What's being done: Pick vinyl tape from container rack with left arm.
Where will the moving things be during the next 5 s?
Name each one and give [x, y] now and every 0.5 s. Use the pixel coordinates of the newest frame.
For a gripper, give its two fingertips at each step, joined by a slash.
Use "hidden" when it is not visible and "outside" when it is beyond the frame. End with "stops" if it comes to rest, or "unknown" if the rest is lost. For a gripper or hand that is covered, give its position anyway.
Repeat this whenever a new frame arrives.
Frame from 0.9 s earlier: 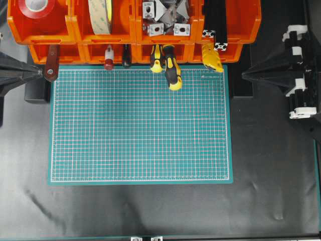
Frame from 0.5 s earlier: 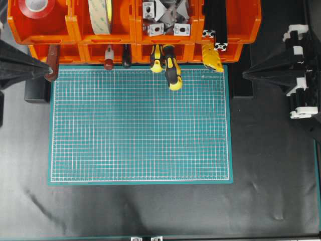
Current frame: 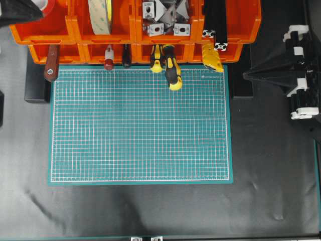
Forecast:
red vinyl tape roll: [37, 5] [37, 5] [37, 5] [37, 5] hidden [27, 4] [93, 87] [123, 125] [128, 130] hidden hidden
robot's left gripper: [44, 13]/[44, 17] [40, 1]/[40, 12] outside/[46, 40] [46, 1]/[49, 40] [44, 10]/[45, 22] [26, 6]/[25, 22] [97, 100]/[94, 114] [124, 133]/[121, 143] [131, 138]/[129, 147] [134, 134]/[130, 149] [135, 123]/[127, 157]
robot's right gripper: [249, 77]/[249, 71] [250, 77]/[249, 71] [251, 77]/[250, 71] [251, 77]/[250, 71] [251, 77]/[250, 71] [252, 77]/[251, 71] [255, 75]/[255, 69] stops

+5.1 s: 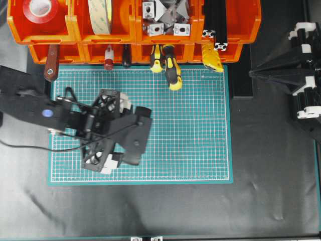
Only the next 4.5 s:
robot's left gripper: [134, 123]/[126, 158] [96, 109]/[84, 152] [25, 75]/[11, 123] outside stops
robot's right gripper: [257, 74]/[256, 68] [257, 75]/[257, 69] [257, 75]/[257, 69] [257, 75]/[256, 70] [257, 75]/[256, 69] [257, 76]/[256, 70] [257, 75]/[257, 69] [259, 74]/[258, 68] [264, 72]/[263, 66] [269, 71]/[268, 64]

